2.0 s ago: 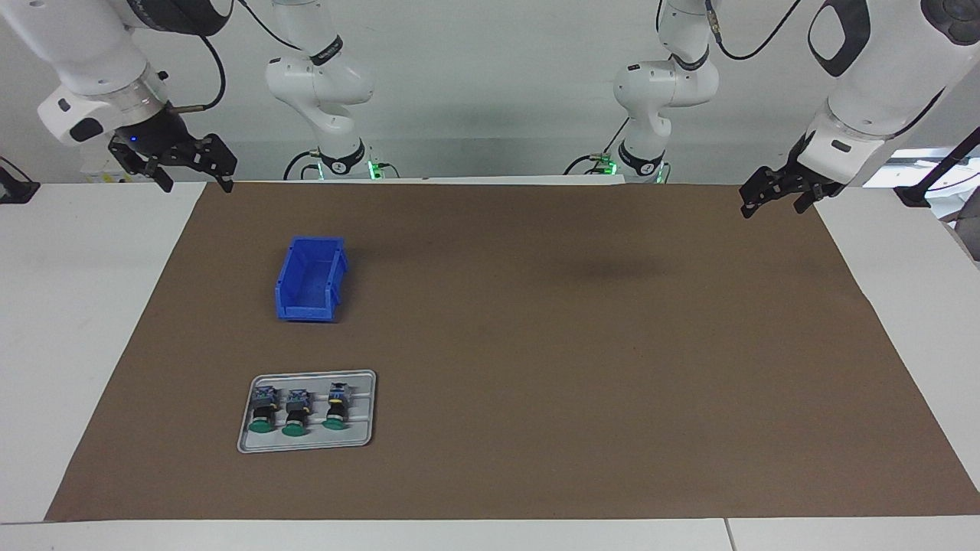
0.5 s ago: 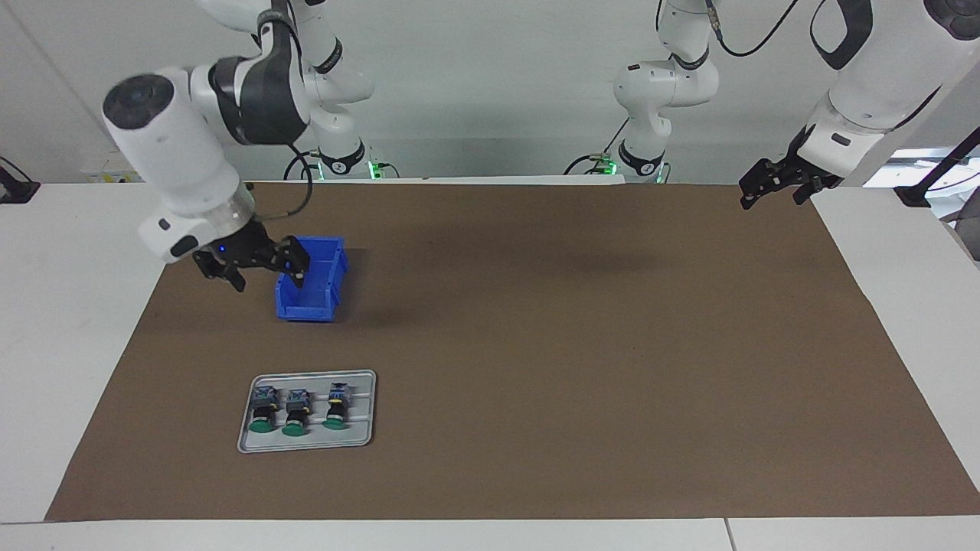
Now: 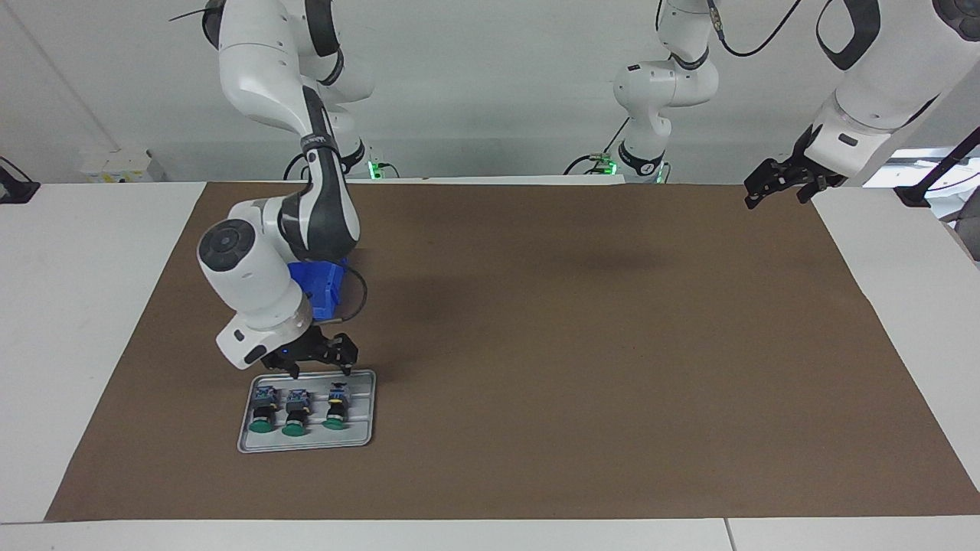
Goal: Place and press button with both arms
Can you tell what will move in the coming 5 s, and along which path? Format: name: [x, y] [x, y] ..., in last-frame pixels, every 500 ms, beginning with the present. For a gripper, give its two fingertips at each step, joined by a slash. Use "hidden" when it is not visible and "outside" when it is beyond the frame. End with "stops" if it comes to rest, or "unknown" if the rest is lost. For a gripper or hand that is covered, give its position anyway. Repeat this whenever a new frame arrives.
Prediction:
green push button: [337, 406] [337, 406] [337, 406] [384, 370] [426, 343] [460, 327] [494, 310] [510, 303] stops
robot's left gripper: [753, 204]/[801, 198] [750, 202]/[798, 197] [749, 202]/[797, 196] [745, 201]/[793, 196] [745, 201]/[793, 196] [749, 202]/[796, 196] [751, 201]/[798, 195] [751, 202]/[798, 194] [733, 210]/[771, 190] [657, 233]/[678, 199] [581, 270]/[589, 233]
robot's right gripper: [299, 375]/[347, 372] [315, 400]/[357, 398] [329, 401]/[356, 400] [344, 372]/[360, 374] [463, 316]/[475, 325] [503, 294]/[506, 307] [517, 301]/[518, 313] [509, 293]/[509, 330] [390, 249]/[399, 290] [246, 189]/[272, 220] [179, 182]/[225, 197]

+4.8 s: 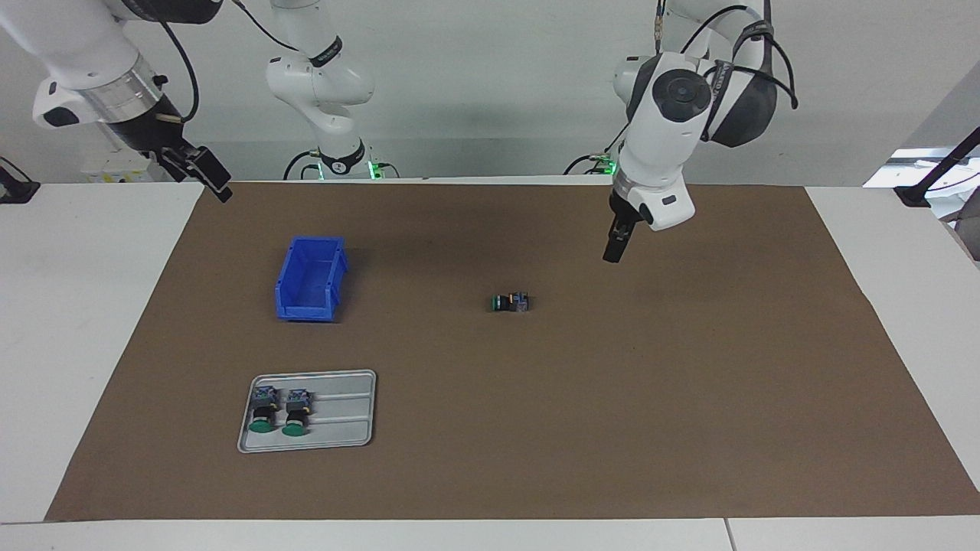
green push button: [510, 303] [510, 303] [510, 303] [510, 303] [510, 303] [510, 303] [510, 303] [511, 304] [531, 298] [552, 291] [560, 288]
robot's left gripper: [611, 259]/[623, 222] [556, 278]/[562, 242] [528, 298]/[531, 262] [508, 309]/[509, 273] [503, 316]/[503, 281] [503, 319]/[502, 285] [503, 313]/[502, 295] [503, 311]/[503, 299] [522, 313]/[521, 300] [545, 298]/[545, 286] [553, 297]/[554, 284]
robot's right gripper: [185, 178]/[226, 197] [165, 184]/[220, 192] [170, 187]/[227, 191] stops

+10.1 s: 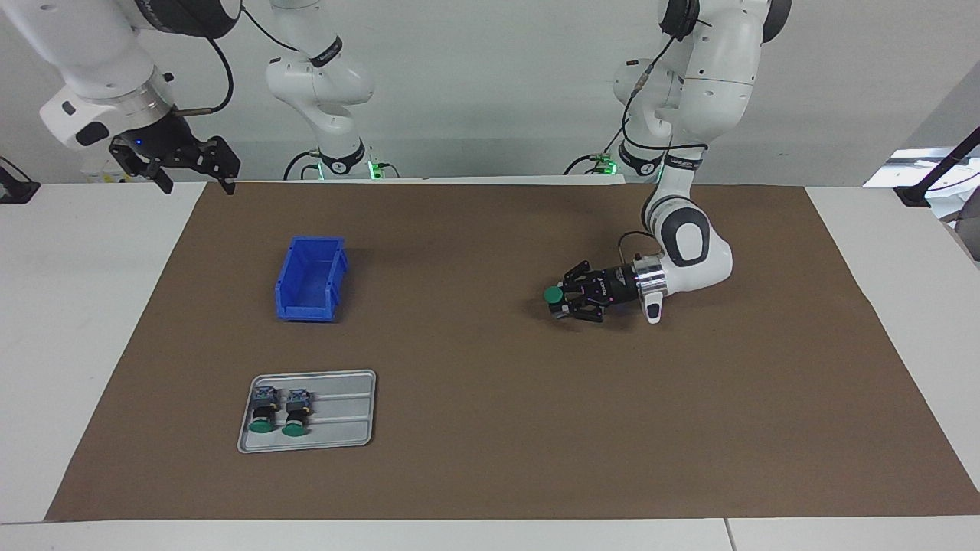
robot's left gripper: [552, 310]/[549, 297] [549, 310]/[547, 297] [549, 311]/[546, 298] [548, 311]/[545, 298] [565, 323]/[556, 287] [574, 316]/[564, 280] [589, 294]/[581, 258] [586, 284]/[592, 254] [592, 276]/[609, 251] [583, 269]/[609, 252] [580, 263]/[594, 259]

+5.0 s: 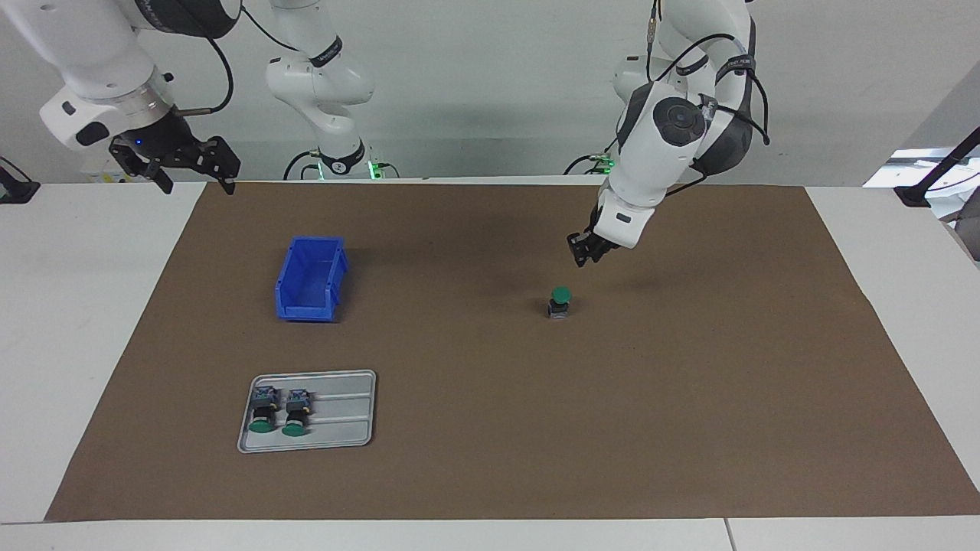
robot's left gripper: [580, 264]/[594, 259] [575, 278]/[580, 277] [561, 287]/[564, 286] [561, 294]/[563, 294] [560, 296]/[561, 295] [561, 296]/[563, 295] [572, 288]/[588, 283] [617, 277]/[657, 265] [687, 245]/[729, 237] [722, 204]/[765, 196] [742, 193]/[787, 184]
robot's right gripper: [172, 189]/[230, 190] [172, 189]/[230, 190] [172, 189]/[230, 190] [172, 189]/[230, 190] [172, 189]/[230, 190] [172, 189]/[230, 190] [172, 189]/[230, 190] [172, 189]/[230, 190] [172, 189]/[230, 190] [172, 189]/[230, 190] [188, 178]/[245, 177]

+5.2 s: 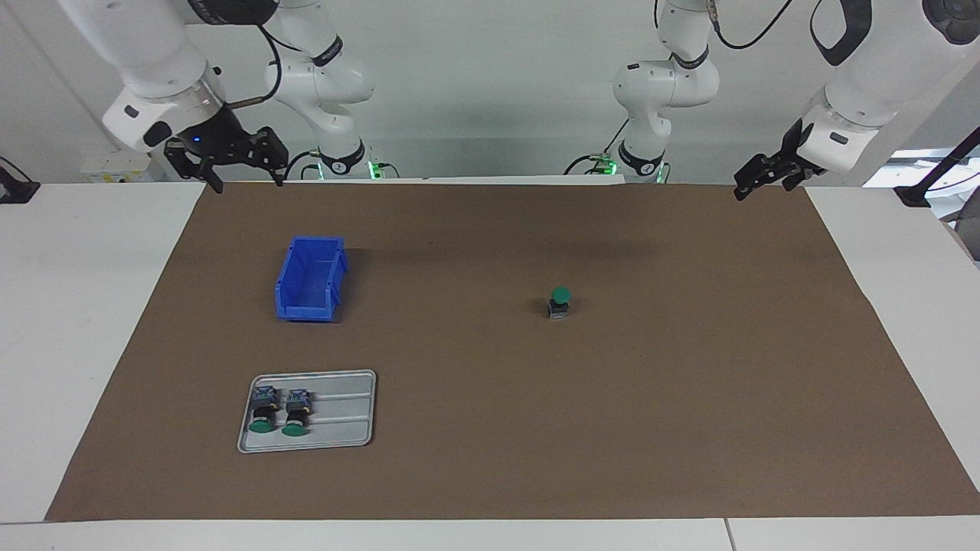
green push button: [559, 303] [559, 303] [559, 303] [559, 303] [559, 303] [560, 303] [554, 305] [487, 289] [373, 256] [295, 243] [303, 261]
robot's left gripper: [742, 195]/[786, 186] [755, 194]/[802, 186] [768, 193]/[815, 184] [764, 195]/[811, 187] [767, 198]/[814, 189] stops
robot's right gripper: [222, 188]/[278, 182] [395, 220]/[447, 217] [528, 279]/[573, 278] [545, 300]/[588, 297] [540, 307]/[579, 304] [544, 311]/[574, 308] [548, 314]/[567, 312] [493, 312]/[513, 312] [368, 270]/[389, 268] [288, 251]/[309, 247] [300, 270]/[320, 267]

